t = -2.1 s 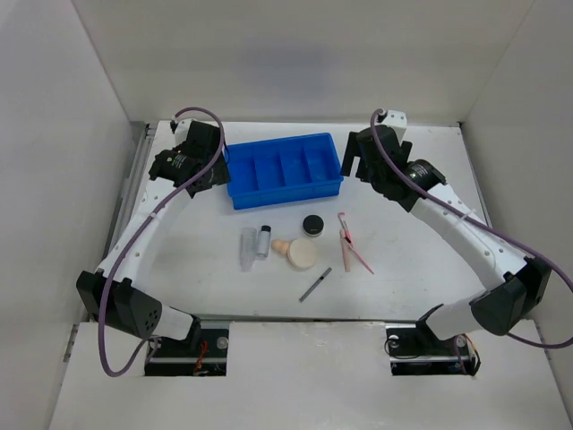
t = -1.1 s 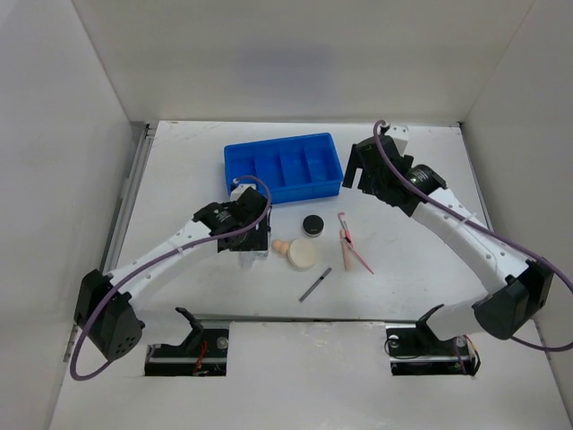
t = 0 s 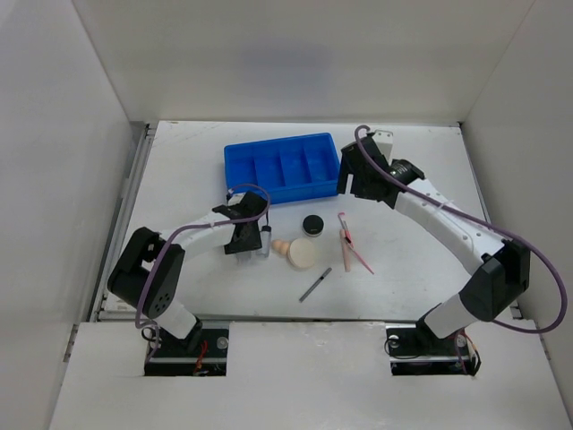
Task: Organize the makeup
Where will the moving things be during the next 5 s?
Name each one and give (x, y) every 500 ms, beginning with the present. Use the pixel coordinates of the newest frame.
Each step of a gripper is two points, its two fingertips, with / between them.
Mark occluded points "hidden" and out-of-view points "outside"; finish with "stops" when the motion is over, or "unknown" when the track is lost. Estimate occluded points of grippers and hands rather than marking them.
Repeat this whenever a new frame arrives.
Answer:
clear plastic bottle: (245, 246) (237, 201) (245, 171) (244, 172) (244, 181) (244, 182) (244, 182) (244, 182) hidden hidden (239, 182)
small clear bottle with black cap: (263, 242) (263, 242) (263, 242) (263, 242) (263, 242) (263, 242) (263, 241) (260, 240) (256, 212) (252, 186) (251, 180)
peach makeup sponge: (280, 246) (280, 246) (280, 246) (280, 246) (280, 246) (280, 246) (279, 246) (278, 246) (265, 258) (247, 269) (232, 271)
robot's left gripper: (237, 250)/(251, 247) (234, 206)/(248, 204) (243, 168)/(255, 167) (233, 166)/(263, 162) (242, 194)/(268, 193) (254, 236)/(276, 239) (252, 242)/(271, 242) (257, 241)/(267, 241) (251, 231)/(262, 231) (241, 158)/(252, 157) (226, 169)/(257, 165)
robot's right gripper: (347, 186)/(380, 191) (347, 182)/(379, 186) (360, 176)/(394, 183) (363, 186)/(397, 192) (361, 188)/(395, 194) (361, 194)/(394, 199) stops

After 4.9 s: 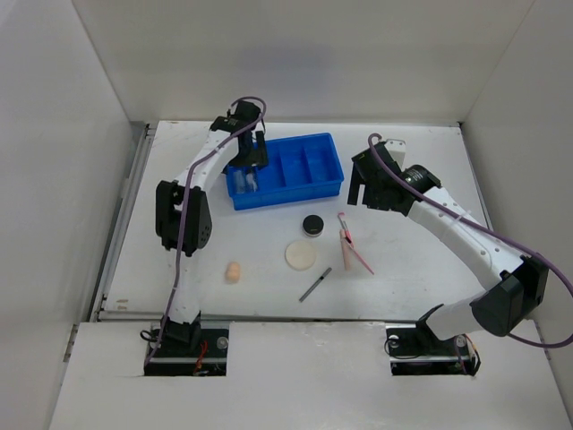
peach makeup sponge: (233, 271) (227, 271) (227, 271) (228, 270) (246, 232) (269, 165) (268, 187) hidden (269, 171) stops
small jar with black lid: (312, 226) (312, 226) (312, 226) (312, 226) (312, 226) (312, 226) (312, 226) (312, 226) (312, 226) (313, 227) (310, 214)
robot's left gripper: (228, 172)/(259, 168) (210, 207)/(236, 200) (217, 261)/(243, 252) (219, 273)/(234, 266) (243, 228)/(250, 226) (265, 159)/(274, 156) (262, 162)/(286, 157) (286, 219)/(319, 227) (295, 229)/(326, 237) (305, 226)/(326, 231) (302, 219)/(321, 224)
robot's right gripper: (358, 198)/(392, 202) (357, 198)/(391, 202) (354, 199)/(387, 203) (354, 202)/(387, 206) (355, 202)/(388, 205) (365, 197)/(399, 204) (369, 201)/(403, 209) (365, 208)/(397, 217) stops

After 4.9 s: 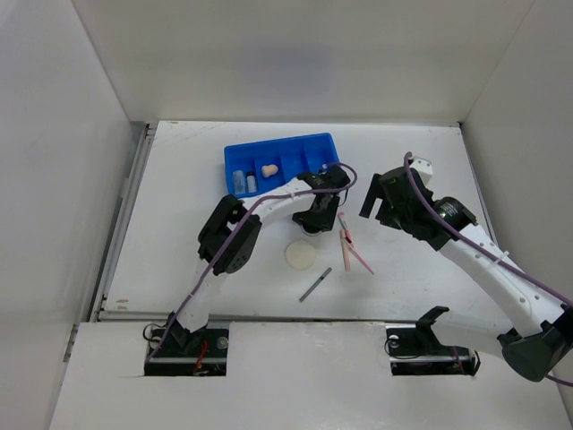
small jar with black lid: (311, 226) (306, 154) (293, 159) hidden hidden (299, 164) stops
round cream powder puff: (301, 254) (301, 254) (301, 254) (301, 254) (301, 254) (301, 254) (298, 252) (273, 154) (271, 162) (267, 178) (269, 178)
robot's left gripper: (303, 224)/(322, 229) (298, 158)/(319, 159) (284, 159)/(303, 159) (284, 162)/(310, 163) (293, 232)/(317, 242) (279, 249)/(295, 253) (289, 249)/(291, 249) (263, 155)/(265, 155) (261, 160)/(263, 160) (256, 176)/(263, 175) (246, 165)/(272, 164)
robot's right gripper: (365, 207)/(397, 216) (368, 202)/(400, 213) (371, 202)/(404, 212) (371, 202)/(404, 212) (371, 201)/(404, 212) (370, 205)/(403, 215) (370, 205)/(403, 215) (370, 205)/(403, 215) (371, 203)/(404, 213) (368, 202)/(401, 212) (364, 206)/(386, 212)

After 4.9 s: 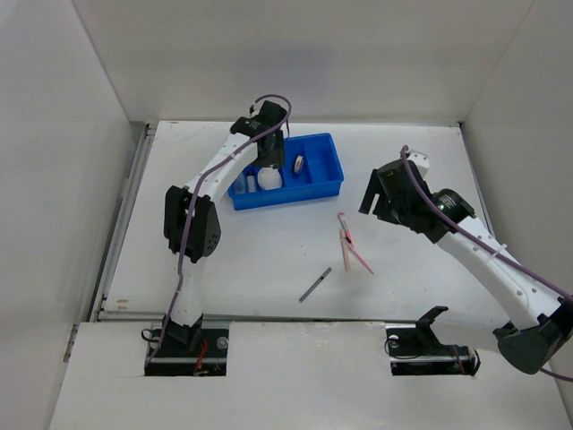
gray eyeliner pencil: (315, 284) (315, 284) (315, 284) (306, 273) (314, 203) (330, 155) (324, 160) hidden hidden hidden hidden
pale pink makeup stick: (345, 251) (345, 251) hidden (345, 251) (345, 251) (345, 251) (345, 251) (345, 251) (345, 251) (342, 251) (328, 204)
robot's left gripper: (246, 167)/(273, 167) (222, 163)/(252, 159) (217, 182)/(247, 179) (210, 185)/(241, 183) (207, 189)/(238, 188) (208, 191)/(239, 189) (208, 191)/(238, 189) (207, 192)/(237, 189) (213, 191)/(243, 189) stops
robot's right gripper: (364, 204)/(392, 212) (336, 248)/(354, 248) (312, 278)/(330, 279) (308, 272)/(311, 272) (303, 200)/(303, 200) (339, 134)/(339, 134) (327, 140)/(341, 141) (346, 166)/(353, 167) (341, 244)/(354, 245) (338, 255)/(347, 256) (329, 227)/(332, 227)

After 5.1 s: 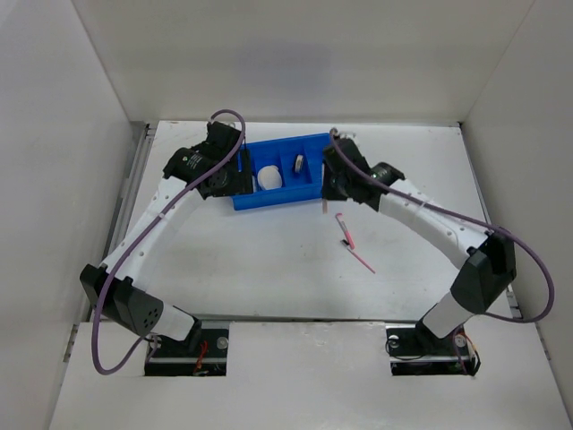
pale pink makeup stick: (324, 189) (327, 150) (317, 166) stops
bright pink applicator brush: (346, 230) (346, 230) (346, 230) (346, 230) (346, 222) (338, 180) (320, 156) (315, 163) stops
thin pink brush with black bristles: (358, 256) (358, 256) (358, 256) (358, 256) (348, 256) (336, 254) (336, 255) (336, 255) (334, 256) (326, 258) (328, 237)
robot's right gripper: (324, 191)/(327, 191) (324, 148)/(331, 149) (352, 165)/(357, 165) (344, 230)/(360, 231) (347, 229)/(348, 229) (336, 155)/(338, 155) (318, 151)/(335, 151) (341, 220)/(356, 218) (331, 252)/(345, 249) (323, 250)/(323, 250) (331, 229)/(331, 229)

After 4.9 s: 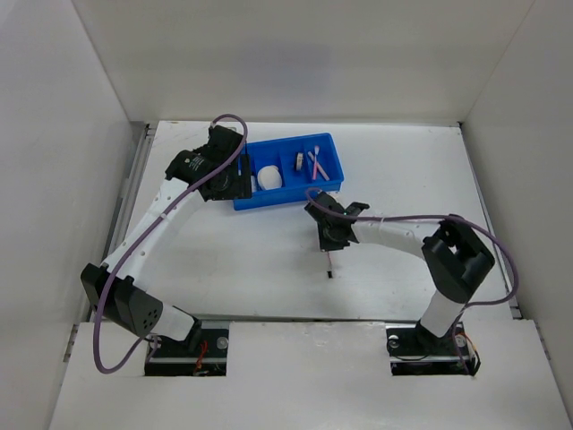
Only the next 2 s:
thin pink brush with black bristles: (329, 255) (328, 173) (323, 162) (321, 167) (321, 168)
robot's left gripper: (214, 194)/(242, 194) (213, 194)/(242, 193) (207, 195)/(240, 194) (205, 192)/(243, 191) (179, 198)/(214, 187)
robot's right gripper: (328, 247)/(328, 247) (334, 147)/(334, 147) (320, 142)/(342, 142) (403, 141)/(435, 155) (429, 186)/(458, 206)

